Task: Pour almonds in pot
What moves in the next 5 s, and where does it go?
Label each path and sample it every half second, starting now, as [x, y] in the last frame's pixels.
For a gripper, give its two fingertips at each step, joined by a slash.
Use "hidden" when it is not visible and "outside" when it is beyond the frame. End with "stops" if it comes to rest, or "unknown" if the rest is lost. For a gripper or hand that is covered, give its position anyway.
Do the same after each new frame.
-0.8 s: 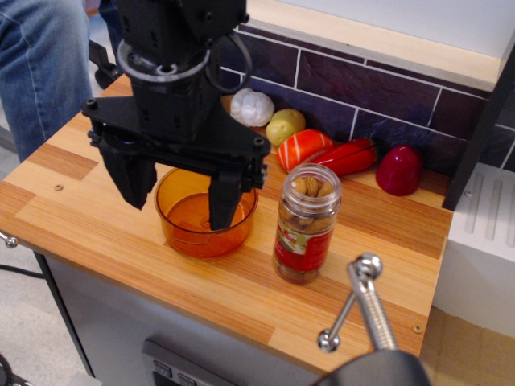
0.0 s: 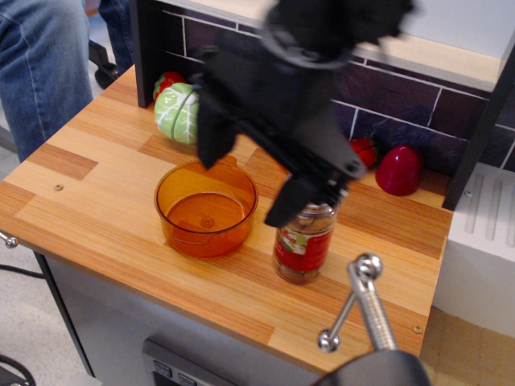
clear almond jar with red label: [305, 225] [305, 225] [305, 225] [305, 225] [305, 225] [282, 226] [283, 226] [300, 203] [310, 163] [311, 142] [302, 139]
black robot gripper: [207, 166]/[272, 225] [269, 161]/[319, 222] [332, 156]/[365, 220] [342, 164]/[362, 229] [317, 180]/[324, 247] [288, 189]/[293, 251] [289, 193]/[298, 245] [305, 174]/[318, 212] [317, 137]/[329, 159] [316, 117]/[329, 133] [306, 117]/[319, 131]

